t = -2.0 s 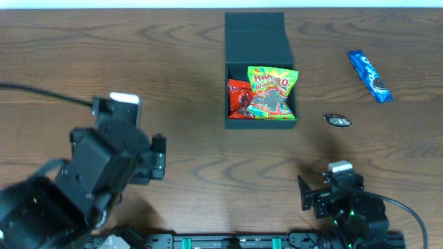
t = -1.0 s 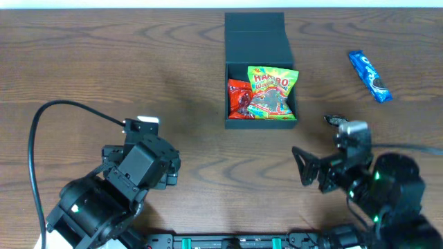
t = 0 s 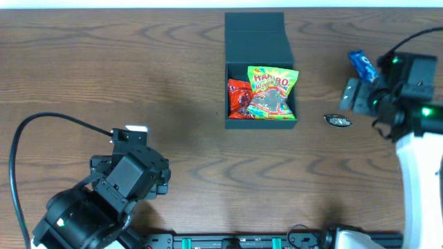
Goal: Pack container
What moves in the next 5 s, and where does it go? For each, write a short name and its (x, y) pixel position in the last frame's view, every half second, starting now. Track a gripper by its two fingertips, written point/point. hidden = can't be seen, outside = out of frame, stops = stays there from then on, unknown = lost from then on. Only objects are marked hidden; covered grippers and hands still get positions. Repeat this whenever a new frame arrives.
robot's right gripper: (347, 89)/(386, 99) (364, 73)/(402, 75) (359, 69)/(391, 63) (367, 80)/(397, 77) (363, 74)/(393, 71) (354, 76)/(382, 71) (354, 79)/(378, 76) (359, 81)/(377, 79) (364, 81)/(373, 80) (365, 80)/(372, 79) (366, 77)/(372, 78)

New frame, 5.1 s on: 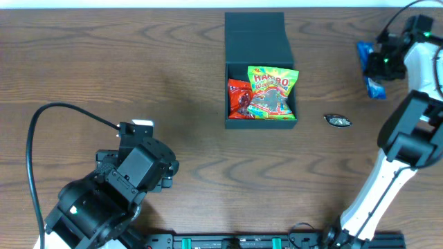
blue Oreo packet: (371, 70) (349, 42) (274, 51) (238, 68) (232, 78) (231, 84) (236, 89) (236, 90) (236, 91) (233, 92) (232, 92)
robot's left gripper: (119, 153)/(162, 156) (118, 155)/(161, 158) (118, 159)/(161, 162) (119, 159)/(161, 163) (118, 159)/(161, 163) (116, 161)/(159, 166) stops
robot's right gripper: (367, 72)/(373, 73) (359, 38)/(366, 41) (254, 54)/(261, 55) (235, 76)/(241, 78) (230, 82)/(235, 84) (228, 89)/(234, 91) (237, 96)/(242, 97) (236, 92)/(241, 93) (231, 90)/(248, 93) (225, 83)/(258, 86) (262, 91)/(303, 89)

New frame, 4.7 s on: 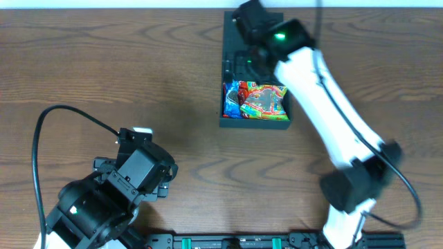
robot's left gripper: (115, 163)/(158, 167) (115, 163)/(158, 167) (115, 163)/(158, 167) (116, 162)/(158, 166) (117, 161)/(159, 165) (117, 161)/(159, 165) (119, 158)/(162, 162) (118, 157)/(160, 161) (116, 155)/(159, 159) stops
robot's right gripper: (232, 76)/(270, 78) (280, 97)/(322, 92) (319, 118)/(359, 120) (322, 103)/(358, 91) (332, 118)/(360, 103) (331, 128)/(351, 112) (339, 126)/(360, 107) (335, 130)/(354, 113) (333, 129)/(350, 112) stops

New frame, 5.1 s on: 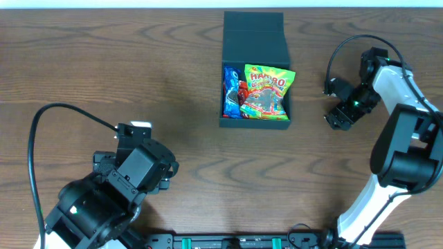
small black wrapped candy: (338, 121) (338, 121) (337, 120) (333, 114) (321, 95) (308, 75) (257, 82) (246, 85) (245, 88) stops
robot's left gripper: (115, 155)/(158, 158) (114, 154)/(157, 157) (114, 154)/(157, 157) (114, 154)/(157, 157) (114, 154)/(157, 157) (113, 154)/(157, 157) (113, 154)/(157, 157) (113, 154)/(157, 157) (113, 154)/(157, 157) (115, 152)/(159, 154) (122, 136)/(165, 135)
robot's right gripper: (334, 127)/(351, 112) (338, 122)/(346, 116) (340, 120)/(342, 118) (340, 118)/(340, 118) (347, 95)/(347, 95) (313, 77)/(313, 77) (254, 86)/(254, 86) (251, 90)/(251, 90) (244, 90)/(255, 93) (232, 86)/(259, 94) (270, 92)/(310, 97)

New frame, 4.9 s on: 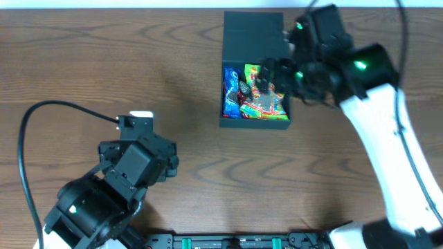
black box with hinged lid: (255, 71) (255, 71) (255, 71) (255, 71) (257, 71) (260, 69) (262, 77) (263, 84) (263, 93) (263, 102) (263, 101)
robot's left gripper: (123, 142)/(166, 143) (138, 87)/(174, 83) (187, 38)/(213, 34) (205, 48)/(225, 41) (233, 50)/(251, 47) (238, 41)/(254, 44) (239, 42)/(253, 50) (255, 36)/(270, 56) (244, 57)/(259, 75) (204, 66)/(229, 93) (156, 88)/(193, 107)
robot's right gripper: (258, 82)/(296, 87) (295, 106)/(339, 111) (294, 114)/(335, 119) (293, 114)/(333, 119) (294, 114)/(334, 119) (294, 112)/(334, 117) (295, 111)/(335, 116) (296, 110)/(336, 115) (300, 106)/(341, 110) (291, 106)/(333, 107) (282, 105)/(321, 104)

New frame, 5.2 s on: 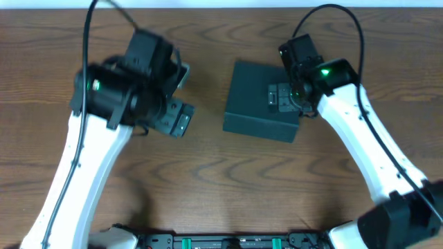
robot's left gripper: (146, 105)/(183, 121) (160, 138)/(193, 148) (177, 141)/(208, 154) (185, 148)/(214, 163) (189, 145)/(217, 161) (189, 145)/(217, 160) (197, 144)/(224, 160) (201, 132)/(227, 147) (207, 126)/(232, 139) (207, 116)/(233, 129) (208, 113)/(234, 126)
robot's right gripper: (275, 103)/(313, 102) (267, 97)/(302, 95) (265, 101)/(299, 100) (265, 101)/(299, 100) (265, 102)/(299, 99) (264, 102)/(297, 98) (260, 102)/(294, 99) stops

